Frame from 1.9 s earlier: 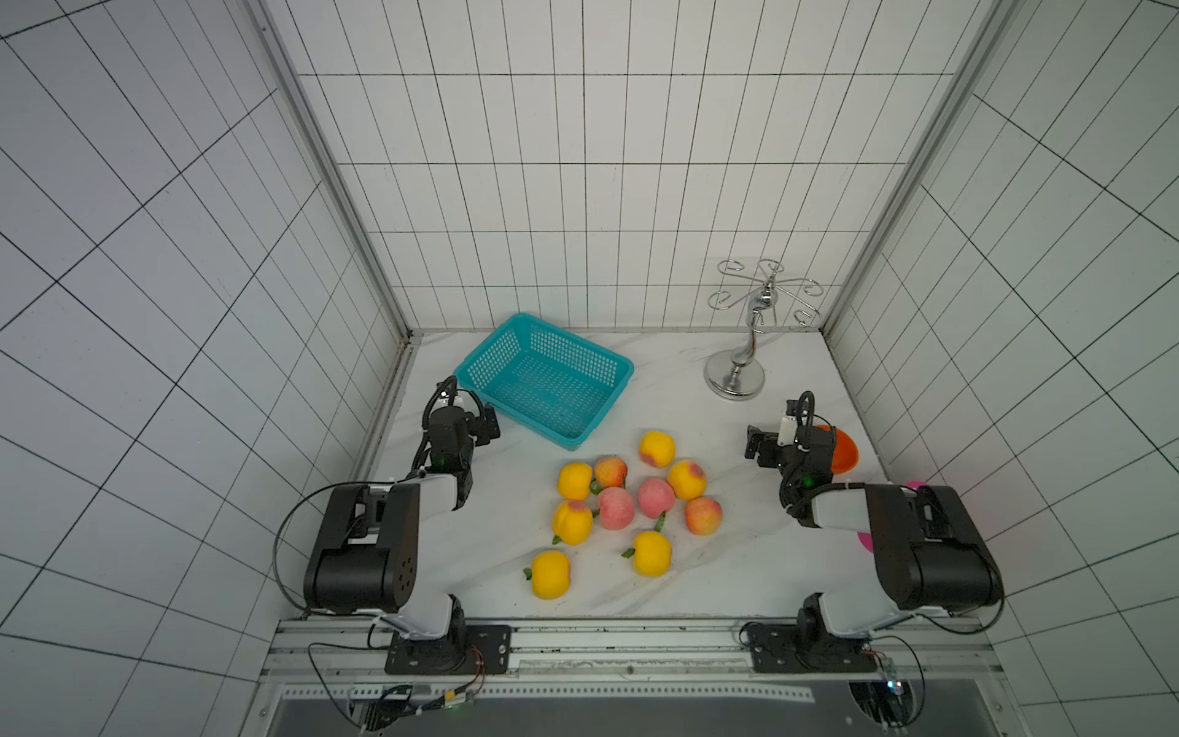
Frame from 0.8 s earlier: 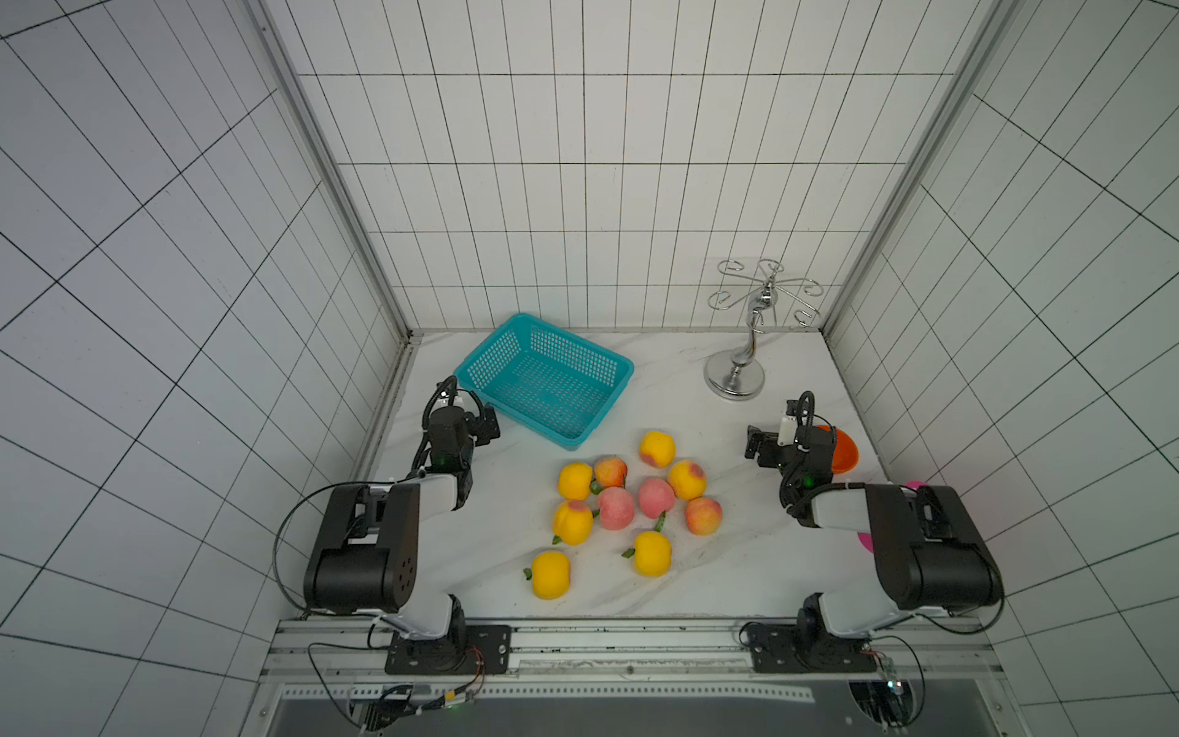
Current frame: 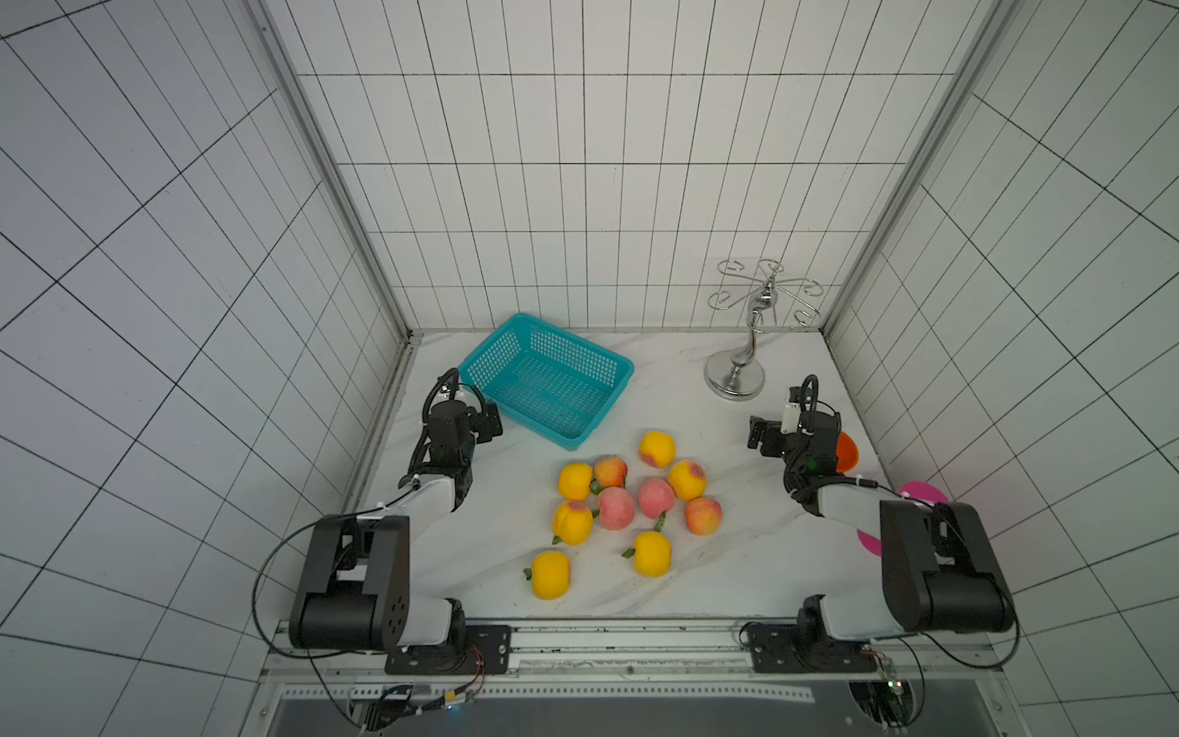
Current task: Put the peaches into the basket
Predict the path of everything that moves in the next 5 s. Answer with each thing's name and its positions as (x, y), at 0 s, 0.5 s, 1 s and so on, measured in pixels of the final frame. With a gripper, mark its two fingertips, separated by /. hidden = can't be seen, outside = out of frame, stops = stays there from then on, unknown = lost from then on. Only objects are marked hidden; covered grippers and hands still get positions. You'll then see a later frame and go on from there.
yellow peach with leaf: (573, 523) (573, 523) (573, 523) (573, 523) (573, 523) (573, 523) (573, 523) (571, 523) (569, 486) (566, 440) (563, 394)
robot's left gripper: (445, 413)/(489, 404) (450, 389)/(493, 371) (499, 410)/(542, 395) (530, 447)/(577, 439) (538, 502)/(587, 492) (531, 528)/(579, 517) (545, 521)/(591, 511) (552, 522)/(588, 516) (551, 508)/(585, 503) (544, 411)/(577, 403) (549, 376)/(578, 369)
robot's right gripper: (753, 417)/(798, 422) (761, 382)/(808, 390) (716, 391)/(764, 393) (723, 432)/(771, 436) (716, 462)/(762, 462) (707, 478)/(749, 476) (692, 483)/(731, 479) (689, 480)/(728, 477) (689, 479)/(728, 476) (685, 454)/(724, 450) (681, 442)/(722, 438)

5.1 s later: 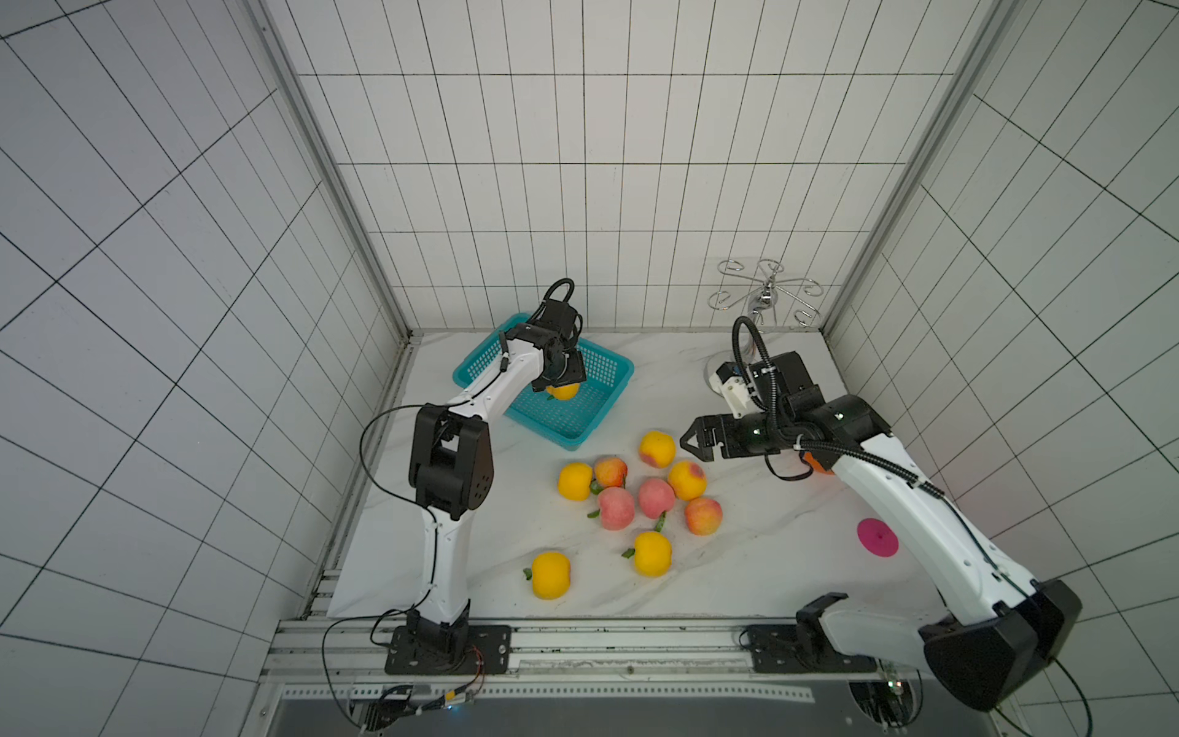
robot's left gripper: (550, 383)/(579, 376) (550, 394)/(578, 389) (547, 406)/(579, 402) (543, 400)/(583, 395) (548, 403)/(591, 399) (553, 443)/(601, 438) (546, 478)/(595, 472) (548, 488)/(595, 483) (544, 484)/(591, 477) stops
robot's right gripper: (681, 444)/(722, 440) (682, 445)/(724, 442) (685, 443)/(727, 441) (688, 445)/(731, 443) (695, 464)/(737, 462) (699, 484)/(743, 484) (695, 501)/(739, 504) (690, 502)/(735, 509) (681, 504)/(726, 512) (681, 512)/(722, 518) (685, 514)/(716, 518)

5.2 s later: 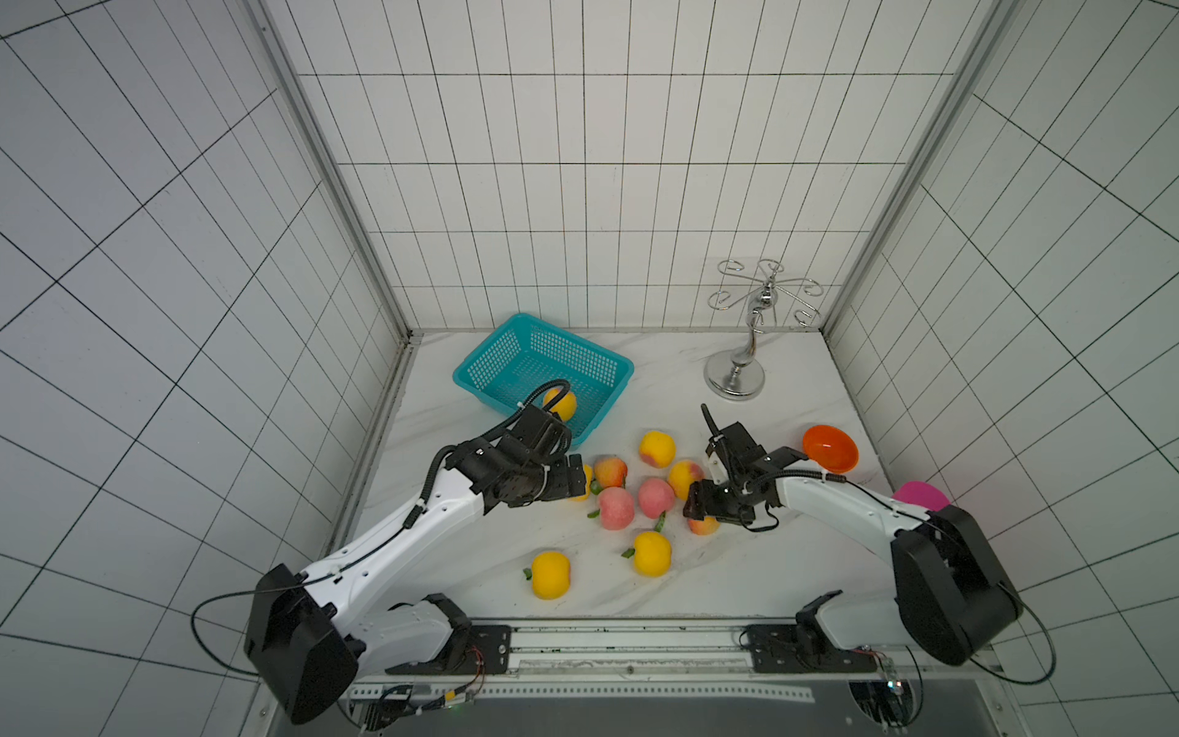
orange-pink peach: (702, 516) (710, 514) (718, 481) (703, 443) (654, 404) (605, 379) (585, 379) stops
robot's left gripper: (538, 489)/(583, 480) (536, 491)/(581, 482) (529, 493)/(574, 483) (528, 494)/(571, 484) (517, 494)/(561, 482) (507, 499)/(551, 484) (497, 491)/(542, 475) stops
robot's right gripper: (685, 514)/(716, 518) (692, 512)/(723, 516) (701, 475)/(735, 478) (689, 435)/(725, 436) (637, 399)/(670, 397) (589, 374)/(617, 371) (567, 374)/(592, 372) (568, 375)/(593, 376) stops

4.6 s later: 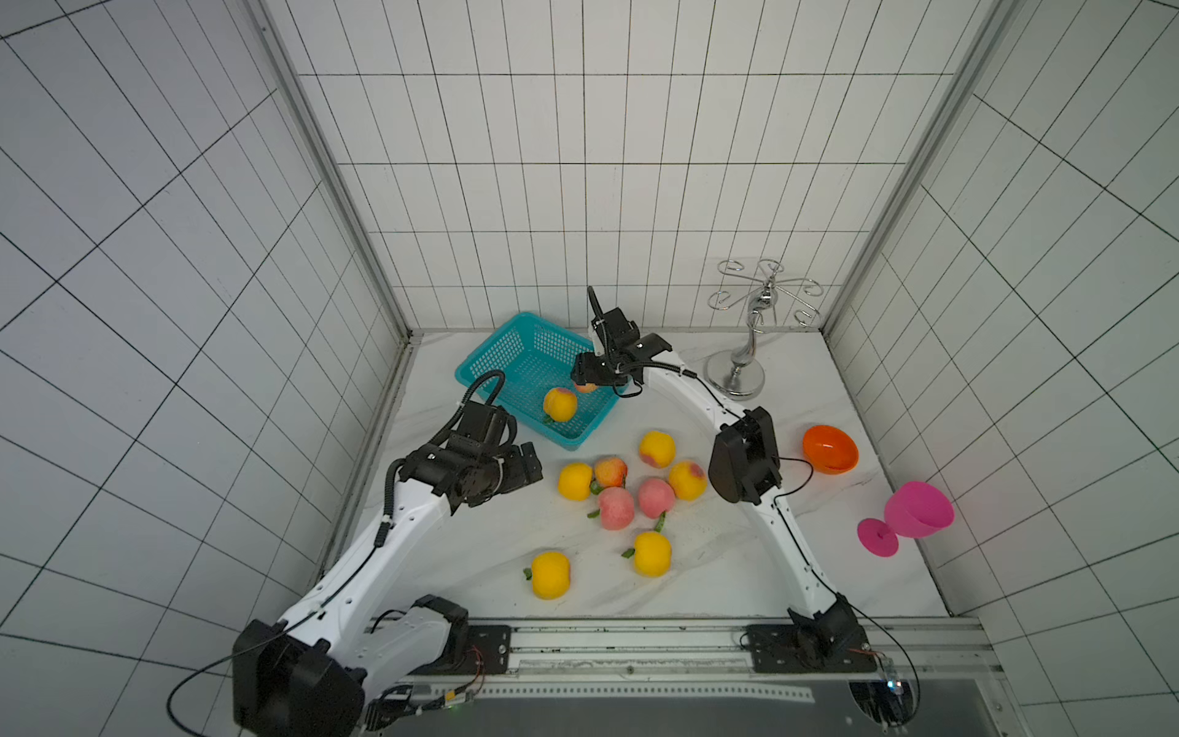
robot's left gripper: (495, 485)/(539, 467) (498, 487)/(541, 468) (498, 487)/(541, 469) (498, 487)/(541, 468) (498, 488)/(540, 469) (498, 488)/(540, 469) (502, 496)/(545, 480) (526, 525)/(573, 518) (523, 552)/(573, 546) (533, 568)/(583, 560) (533, 576)/(581, 568)
robot's right gripper: (574, 373)/(600, 374) (576, 373)/(601, 373) (576, 375)/(602, 375) (575, 376)/(604, 375) (574, 376)/(604, 375) (575, 376)/(605, 375) (595, 364)/(631, 361) (632, 423)/(679, 413) (658, 476)/(704, 463) (665, 489)/(709, 474) (672, 487)/(716, 473)

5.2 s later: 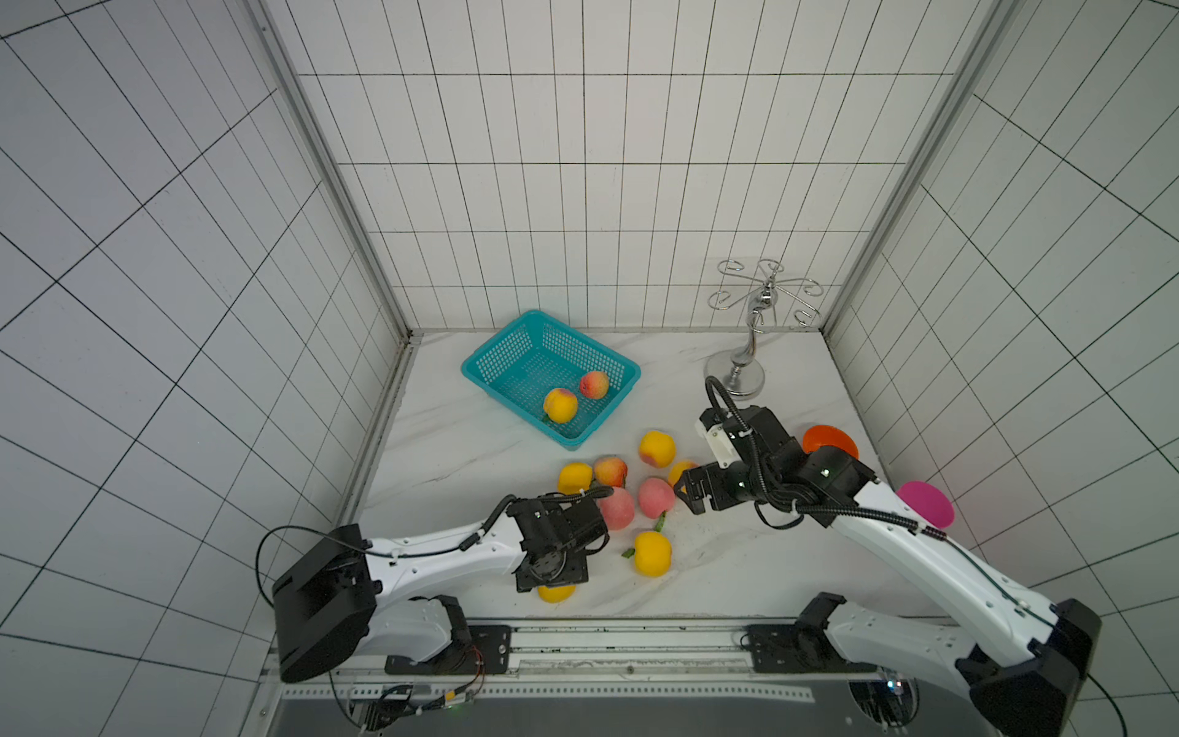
yellow peach with leaf: (554, 579) (556, 573) (566, 541) (576, 478) (562, 423) (547, 391) (545, 368) (551, 361) (556, 366) (559, 372) (561, 374)
robot's left gripper: (537, 579)/(576, 572) (537, 578)/(571, 572) (557, 537)/(591, 533) (564, 472)/(598, 467) (548, 421)/(579, 415) (534, 390)/(563, 383) (530, 370)/(555, 361) (542, 360)/(565, 351) (547, 366)/(569, 357) (549, 374)/(573, 364) (547, 377)/(577, 366)
robot's right gripper: (676, 490)/(720, 476) (677, 489)/(722, 477) (680, 486)/(725, 474) (695, 471)/(740, 462) (695, 457)/(741, 451) (687, 444)/(733, 439) stops

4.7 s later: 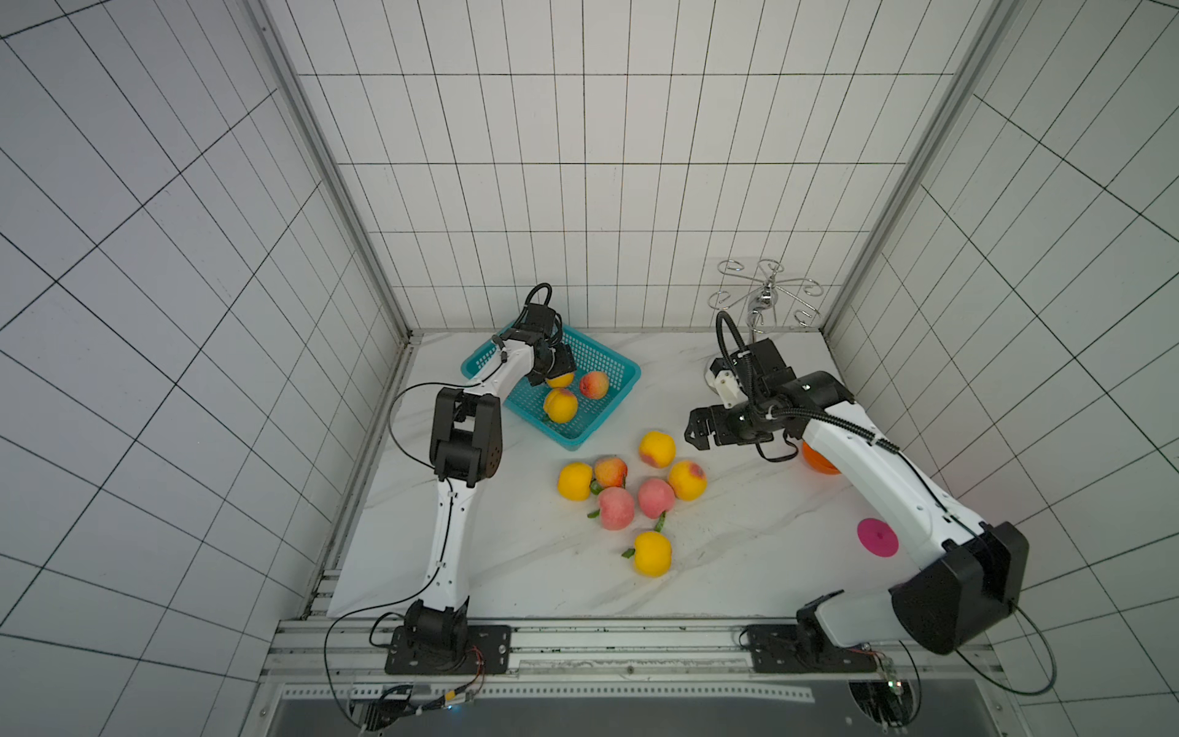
robot's left gripper: (549, 376)/(574, 367) (546, 376)/(577, 365) (547, 366)/(581, 357) (546, 404)/(584, 397) (550, 450)/(590, 442) (565, 448)/(603, 438) (569, 441)/(607, 431) (568, 438)/(605, 428) (573, 427)/(609, 416) (573, 428)/(609, 416) (591, 414)/(629, 399)
robot's right gripper: (687, 437)/(732, 432) (689, 436)/(734, 432) (693, 440)/(738, 436) (693, 462)/(737, 458) (685, 468)/(727, 465) (675, 468)/(716, 466) (670, 472)/(710, 470) (671, 477)/(705, 477) (672, 478)/(703, 478) (678, 471)/(710, 470) (686, 452)/(717, 445)

